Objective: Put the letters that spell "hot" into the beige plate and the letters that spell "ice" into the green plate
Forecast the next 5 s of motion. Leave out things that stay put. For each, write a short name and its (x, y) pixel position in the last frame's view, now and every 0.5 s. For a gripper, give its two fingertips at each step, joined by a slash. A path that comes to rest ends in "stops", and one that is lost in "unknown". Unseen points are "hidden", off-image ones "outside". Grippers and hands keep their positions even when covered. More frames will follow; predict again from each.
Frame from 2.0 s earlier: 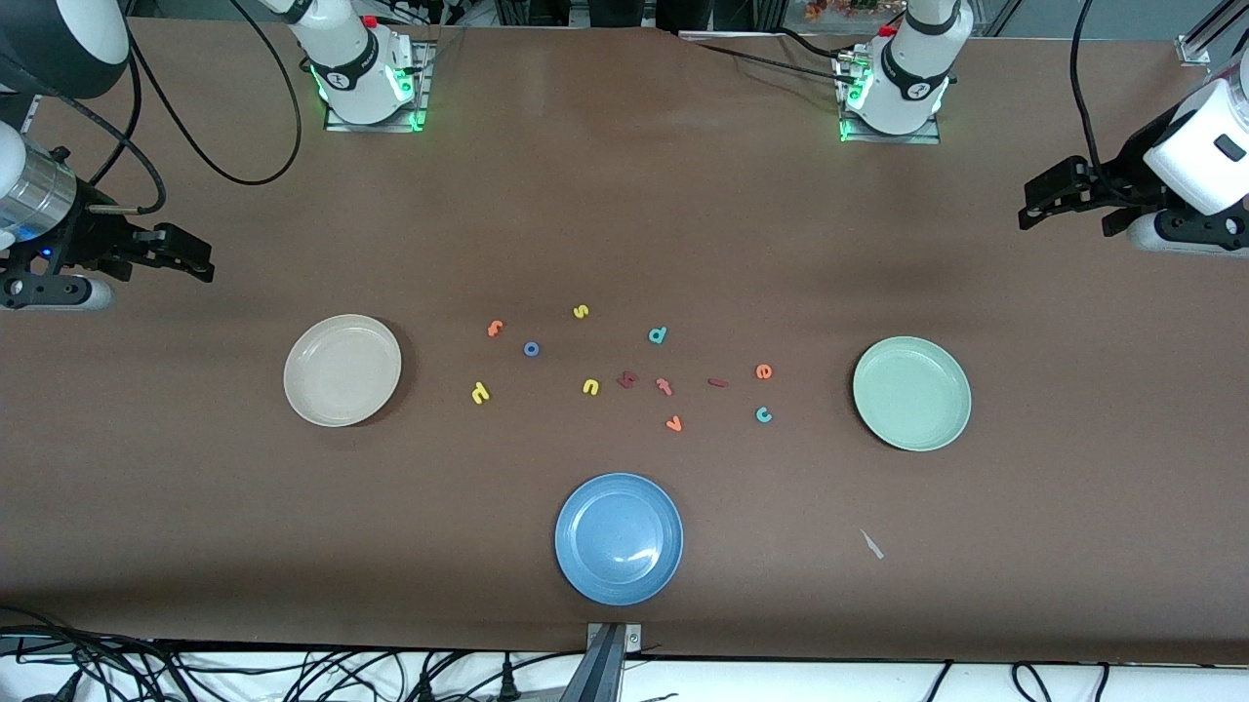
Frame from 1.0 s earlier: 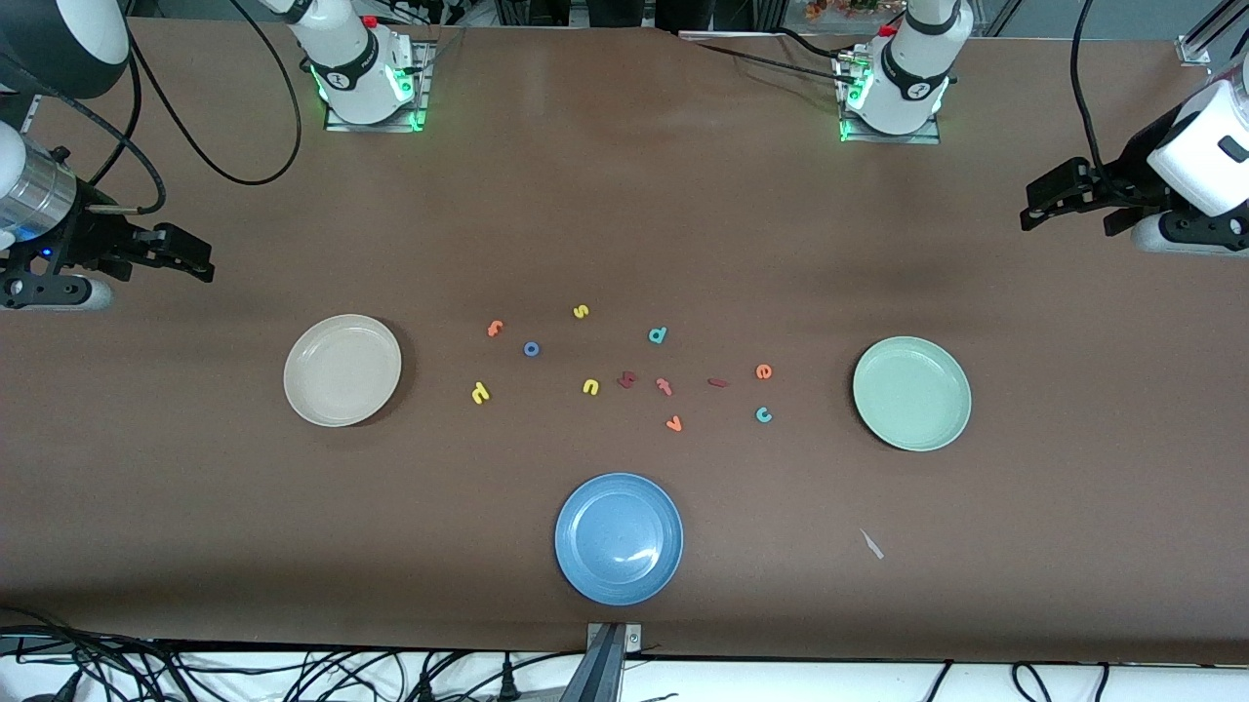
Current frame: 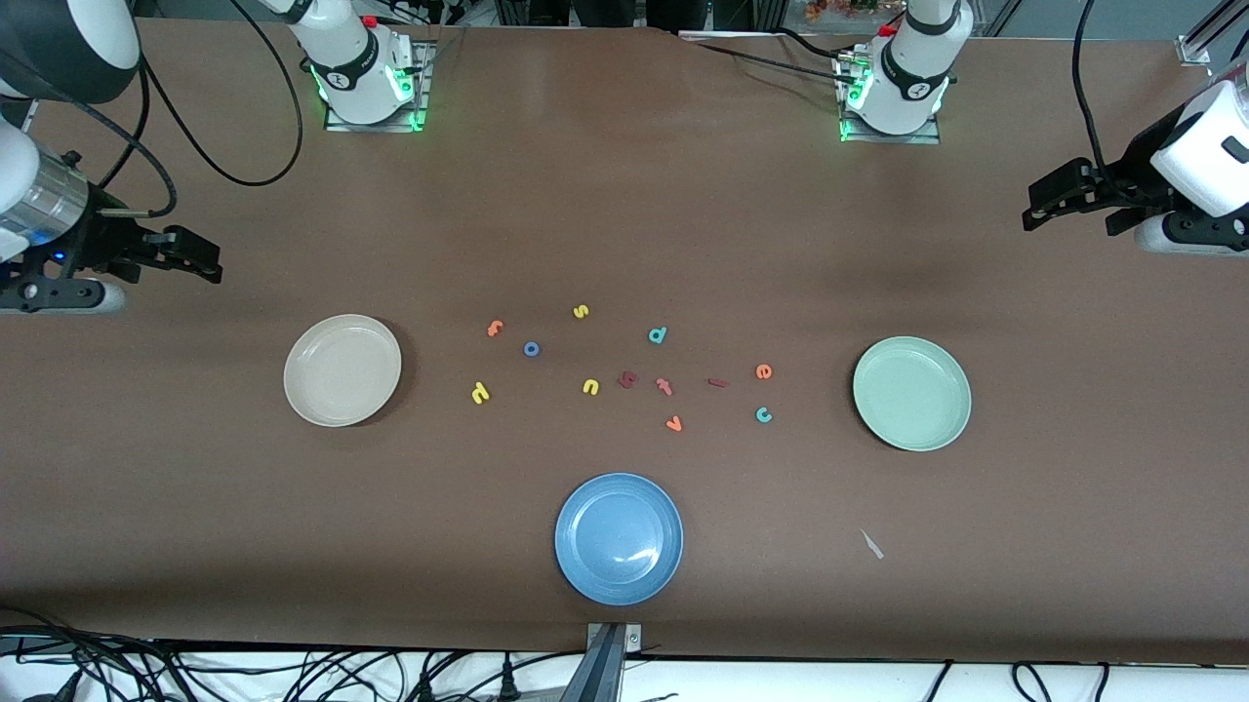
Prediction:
robot's left gripper: (1026, 223)/(1103, 227) (1027, 223)/(1104, 227) (1028, 223)/(1104, 227) (1011, 227)/(1086, 232) (963, 232)/(1036, 241) (931, 255)/(998, 265) (851, 302)/(910, 316) (786, 336)/(839, 354) (757, 383)/(803, 407) (758, 394)/(787, 417) (757, 399)/(780, 420)
robot's right gripper: (143, 277)/(217, 277) (247, 290)/(315, 283) (350, 301)/(406, 316) (434, 295)/(479, 319) (467, 295)/(505, 320) (469, 313)/(504, 340) (474, 319)/(505, 343) (484, 323)/(508, 342) (493, 331)/(502, 339) (496, 333)/(503, 339) (450, 340)/(459, 344)

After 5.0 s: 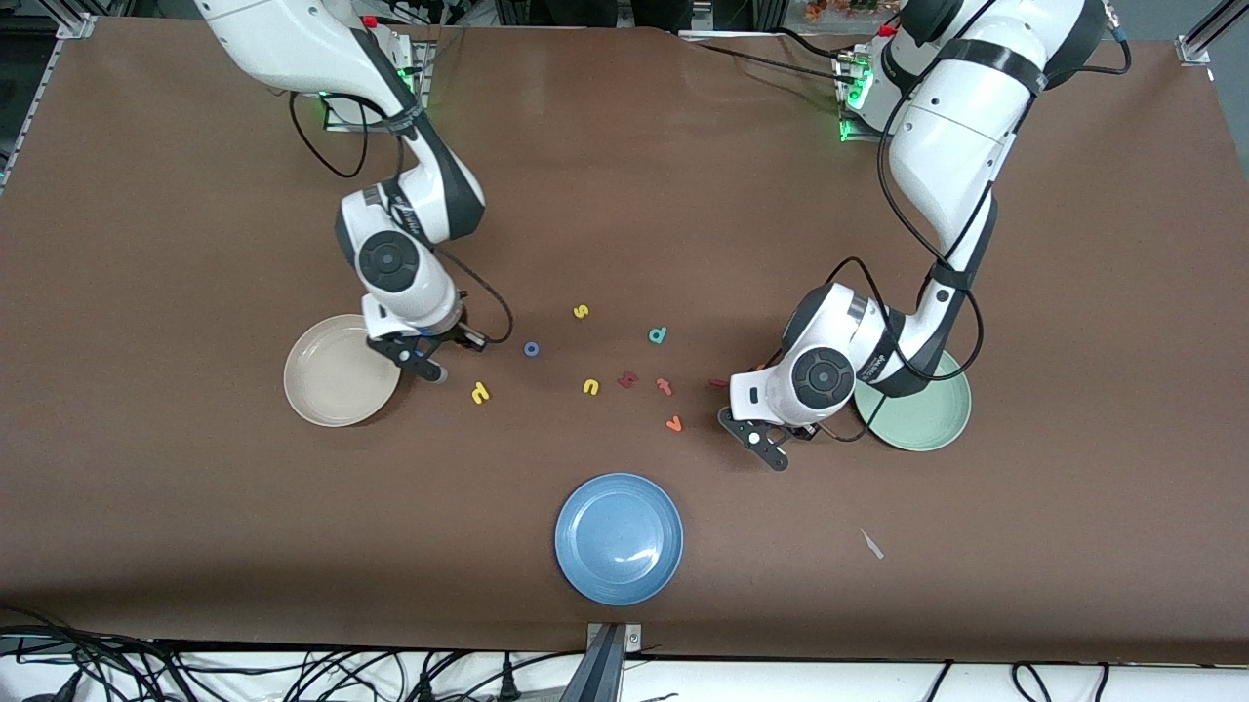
robot's left gripper: (756, 399)/(781, 420) (760, 403)/(778, 419) (758, 405)/(776, 422) (761, 411)/(771, 420) (780, 407)/(791, 416) (857, 377)/(868, 385) (909, 386)/(920, 396) (887, 383)/(902, 397) (866, 372)/(907, 408) (771, 353)/(821, 371) (751, 363)/(791, 368)
robot's right gripper: (458, 339)/(466, 344) (363, 360)/(373, 360) (334, 365)/(366, 358) (380, 370)/(433, 351) (424, 392)/(473, 370) (451, 409)/(496, 383) (454, 414)/(495, 387) (460, 416)/(493, 394) stops

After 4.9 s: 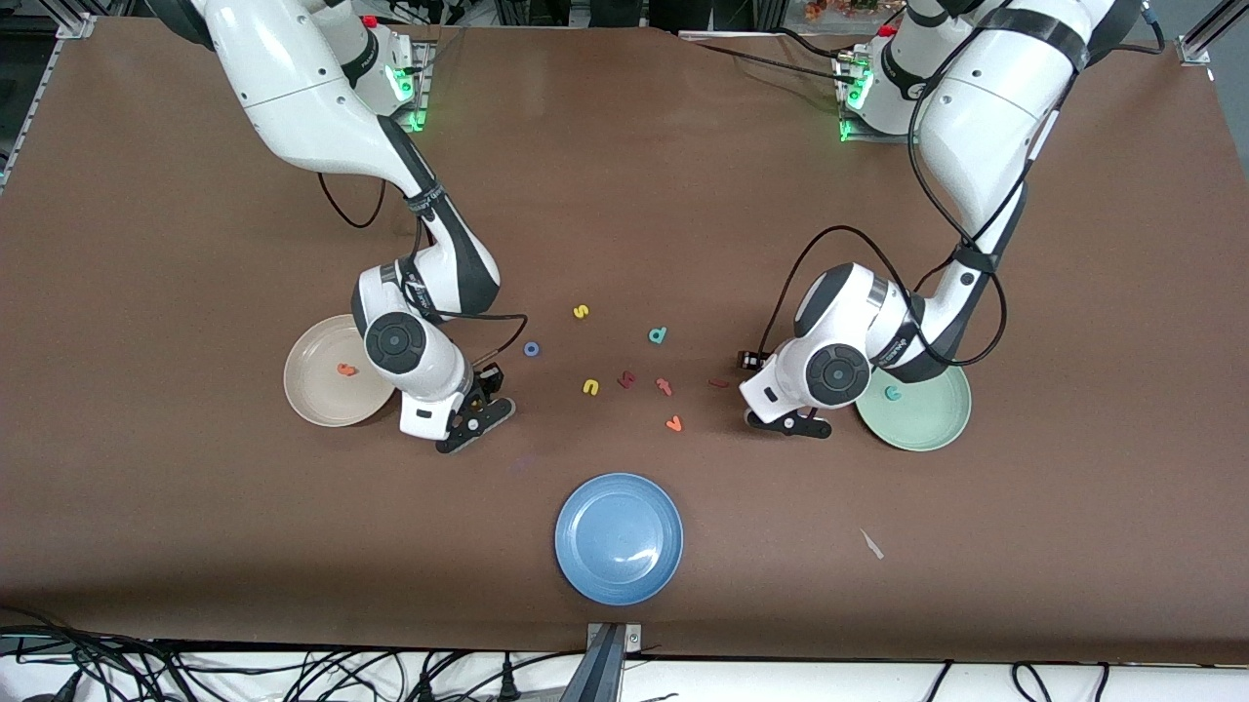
yellow letter h: (480, 392) (480, 392) hidden hidden hidden hidden hidden hidden (359, 380) stops
robot's left gripper: (751, 360)/(796, 367) (742, 363)/(774, 366) (751, 365)/(765, 366) (752, 370)/(765, 370) (809, 369)/(823, 370) (875, 367)/(889, 368) (907, 356)/(921, 357) (902, 355)/(921, 358) (843, 351)/(896, 364) (746, 336)/(797, 352) (714, 336)/(757, 367)
robot's right gripper: (468, 411)/(486, 399) (470, 410)/(485, 401) (472, 409)/(486, 401) (472, 403)/(484, 395) (422, 406)/(435, 399) (365, 393)/(378, 385) (351, 385)/(372, 374) (414, 357)/(463, 342) (487, 329)/(536, 329) (506, 338)/(553, 347) (510, 344)/(552, 353)

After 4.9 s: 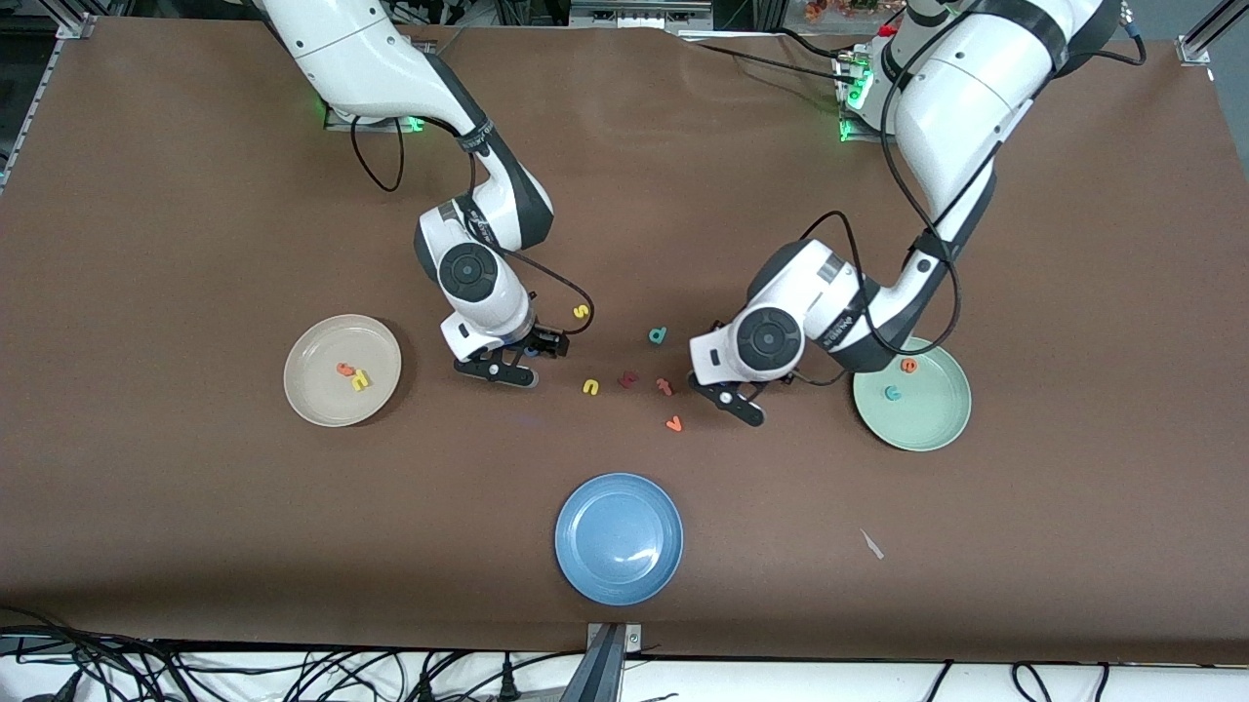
robot's left gripper: (726, 341)/(771, 368) (700, 339)/(737, 376) (711, 347)/(739, 389) (705, 348)/(718, 396) (709, 363)/(711, 404) (711, 368)/(711, 401) (717, 365)/(717, 396) (718, 380)/(718, 383) (760, 380)/(761, 384) (884, 402)/(884, 406) (927, 408)/(928, 412)
robot's right gripper: (510, 344)/(553, 352) (516, 345)/(550, 353) (519, 347)/(546, 352) (520, 348)/(543, 353) (522, 349)/(540, 353) (524, 350)/(538, 353) (511, 356)/(525, 359) (405, 383)/(421, 380) (355, 389)/(380, 378) (362, 374)/(417, 360) (379, 367)/(435, 355)

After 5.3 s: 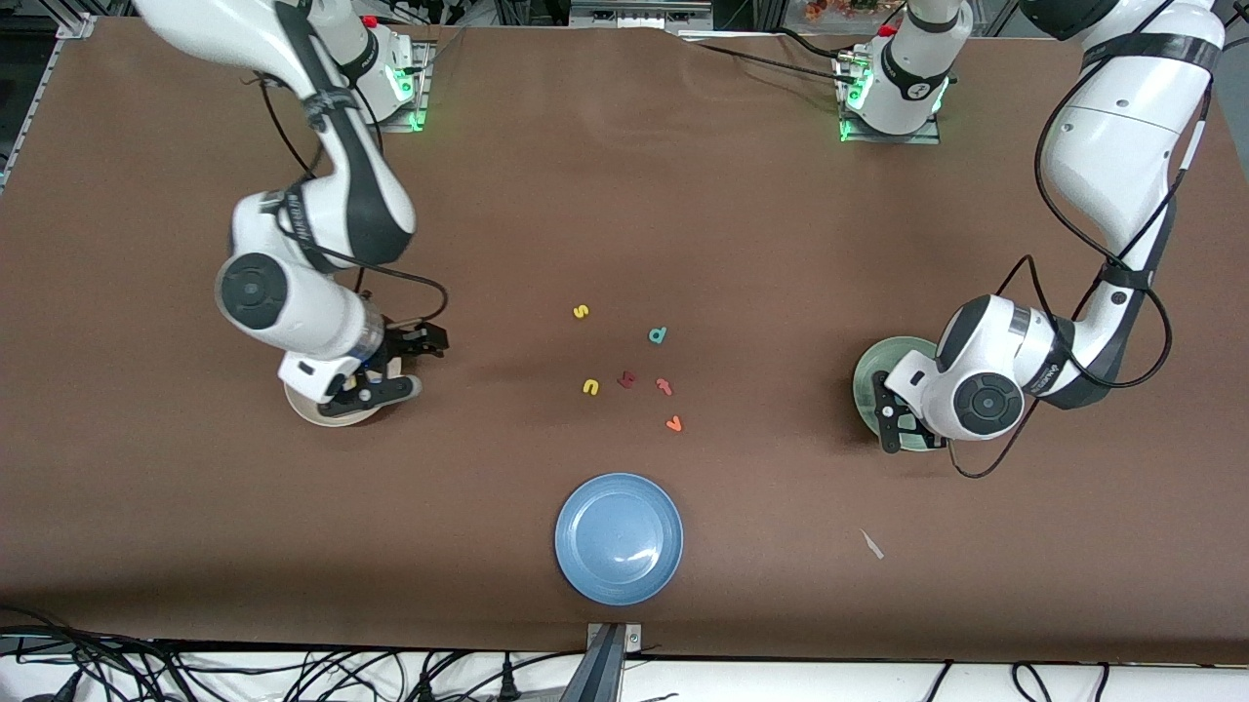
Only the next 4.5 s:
robot's left gripper: (919, 405)/(919, 409) (921, 397)/(926, 424) (914, 359)/(943, 411) (895, 349)/(952, 382) (934, 322)/(1008, 340) (1029, 296)/(1112, 301) (1013, 229)/(1097, 234) (1006, 251)/(1087, 256) (1005, 232)/(1086, 237) (1001, 224)/(1080, 233)
robot's right gripper: (380, 366)/(435, 352) (281, 338)/(346, 324) (193, 286)/(265, 282) (124, 255)/(202, 257) (103, 254)/(181, 256) stops

